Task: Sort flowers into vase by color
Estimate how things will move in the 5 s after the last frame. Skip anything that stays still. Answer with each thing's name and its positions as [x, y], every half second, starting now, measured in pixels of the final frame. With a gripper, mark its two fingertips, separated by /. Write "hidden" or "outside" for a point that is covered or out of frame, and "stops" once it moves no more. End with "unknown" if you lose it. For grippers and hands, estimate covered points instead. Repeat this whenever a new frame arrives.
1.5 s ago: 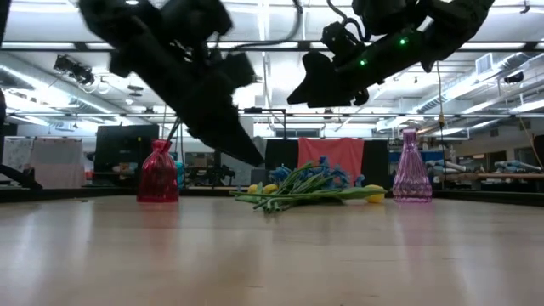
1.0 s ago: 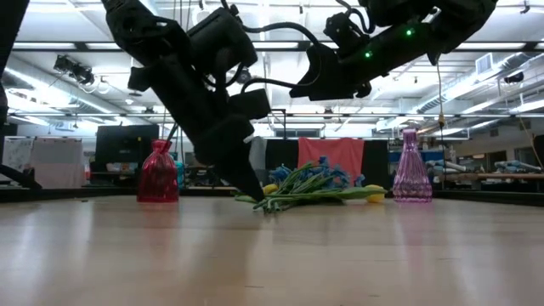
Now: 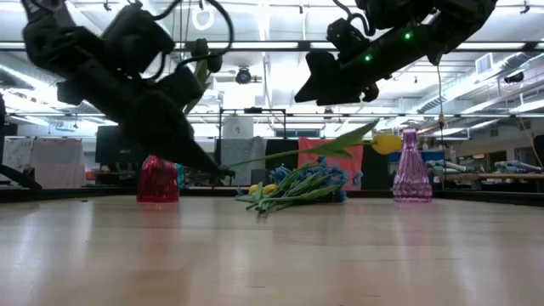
yellow tulip: [323, 149] [314, 120] [304, 92] [319, 82] [327, 77] [327, 78] [295, 47] [257, 19] [268, 21] [269, 24] [270, 26]
robot's left gripper: [217, 172]/[217, 172] [193, 141]/[193, 141] [192, 123]/[191, 123] [195, 114]/[195, 113] [203, 90]/[202, 89] [205, 90]/[205, 90] [183, 113]/[183, 113] [201, 72]/[201, 72] [207, 76]/[207, 76] [208, 77]/[207, 77] [208, 82]/[208, 82]
robot's right gripper: [295, 100]/[316, 104] [295, 94]/[318, 101] [296, 92]/[318, 100] [336, 88]/[353, 98] [350, 101]/[361, 123] [336, 93]/[346, 115] [367, 57]/[376, 78] [363, 95]/[374, 115] [299, 55]/[309, 82] [246, 30]/[260, 53] [253, 25]/[260, 37]

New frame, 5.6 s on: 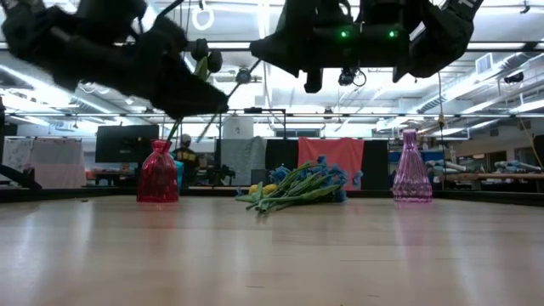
yellow tulip: [264, 54] [265, 64] [266, 62] [263, 58] [238, 41] [186, 14] [163, 13] [155, 32] [156, 39] [160, 40] [176, 35]
robot's left gripper: [231, 108]/[231, 99] [252, 92]/[254, 84] [260, 84]/[261, 80] [262, 83]/[262, 83] [232, 59]/[232, 59] [184, 17]/[184, 16] [162, 36]/[162, 35] [155, 49]/[155, 49] [160, 59]/[160, 59] [162, 60]/[162, 60] [178, 44]/[178, 44]
robot's right gripper: [250, 48]/[252, 51] [246, 61]/[247, 63] [245, 60]/[246, 62] [243, 53]/[247, 63] [269, 23]/[277, 47] [286, 48]/[297, 68] [286, 53]/[298, 71] [284, 61]/[295, 79] [283, 56]/[291, 75] [284, 52]/[292, 72] [250, 22]/[259, 45]

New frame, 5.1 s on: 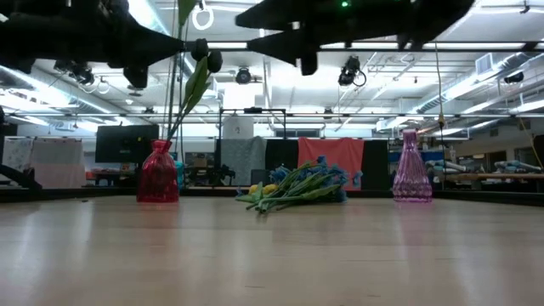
yellow tulip: [180, 34] [206, 32] [217, 34] [229, 37] [234, 38] [271, 31] [319, 30] [369, 35] [383, 33] [393, 38] [398, 34]
robot's left gripper: [184, 45]/[184, 44] [209, 46]/[209, 45] [236, 44]/[236, 43] [237, 47]/[236, 46] [235, 61]/[236, 57] [206, 61]/[206, 53] [173, 75]/[170, 67] [173, 81]/[169, 75] stops
robot's right gripper: [237, 22]/[247, 45] [215, 12]/[228, 36] [216, 16]/[227, 34] [220, 28]/[223, 33] [223, 37]/[224, 38] [256, 43]/[257, 44] [306, 38]/[307, 39] [360, 51]/[361, 52] [372, 48]/[373, 48] [383, 50]/[384, 51] [387, 46]/[388, 47]

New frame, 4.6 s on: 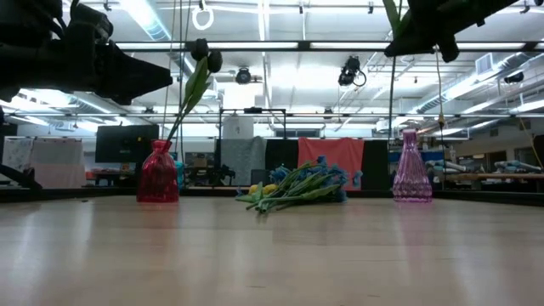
yellow tulip: [395, 39] [399, 33] [403, 39] [404, 33] [405, 28] [405, 43] [402, 55] [403, 72] [397, 85] [381, 96] [369, 102]
purple glass vase: [412, 172] [412, 172] [412, 172] [412, 172] [412, 172] [413, 172] [417, 171] [417, 171] [403, 169] [378, 168] [367, 168]
robot's right gripper: [384, 54]/[385, 55] [388, 46]/[388, 47] [392, 53]/[393, 54] [392, 55]/[392, 56] [393, 42]/[393, 42] [393, 61]/[394, 61] [392, 70]/[393, 70] [400, 87]/[401, 88] [390, 109]/[391, 110] [370, 110]/[371, 111] [352, 113]/[353, 114]

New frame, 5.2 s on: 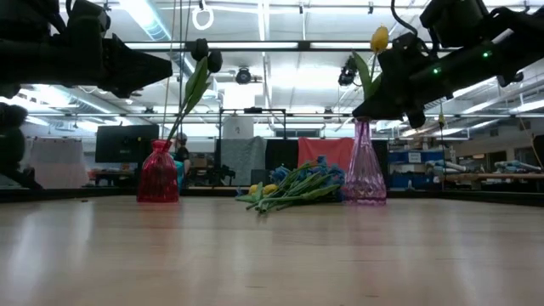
blue flower sprig: [304, 179] [304, 179] [304, 179] [304, 179] [304, 179] [304, 179] [304, 179] [309, 180] [307, 122] [304, 63] [284, 19]
bunch of blue and yellow flowers: [299, 189] [299, 189] [299, 189] [299, 189] [299, 189] [299, 189] [299, 189] [302, 190] [304, 185] [307, 180] [305, 187]
robot's left gripper: [173, 71]/[172, 64] [173, 71]/[172, 64] [173, 68]/[171, 55] [181, 64]/[170, 44] [219, 142]/[228, 128] [255, 185]/[270, 181] [270, 191]/[285, 186] [281, 203]/[290, 202] [275, 166]/[279, 166] [266, 63]/[269, 62] [250, 4]/[251, 2]
robot's right gripper: [352, 115]/[354, 117] [358, 104]/[365, 112] [380, 98]/[386, 111] [408, 101]/[414, 119] [423, 121]/[429, 137] [438, 107]/[437, 126] [443, 89]/[437, 110] [449, 89]/[440, 112] [451, 80]/[441, 105] [435, 63]/[429, 88] [425, 59]/[421, 81]

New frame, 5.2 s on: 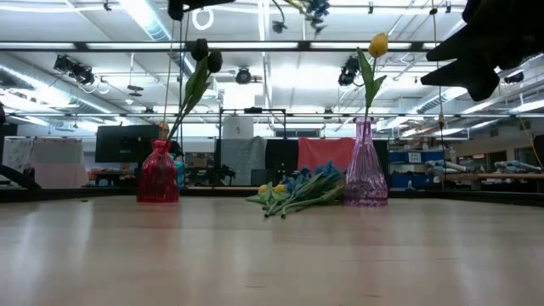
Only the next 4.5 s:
blue flower sprig: [276, 2] hidden hidden hidden [218, 3] [225, 11] [237, 23] [243, 30] [241, 33] [238, 36]
robot's left gripper: outside outside outside outside [203, 8]/[201, 6] [208, 27]/[207, 25] [208, 53]/[206, 51] [214, 60]/[208, 50] [241, 73]/[240, 66] [243, 64]/[242, 63]
robot's right gripper: [427, 59]/[422, 81] [419, 26]/[409, 56] [330, 19]/[330, 47] outside/[239, 18] outside outside [213, 16]/[219, 23] [215, 24]/[216, 26] [210, 27]/[212, 29] [207, 23]/[209, 26]

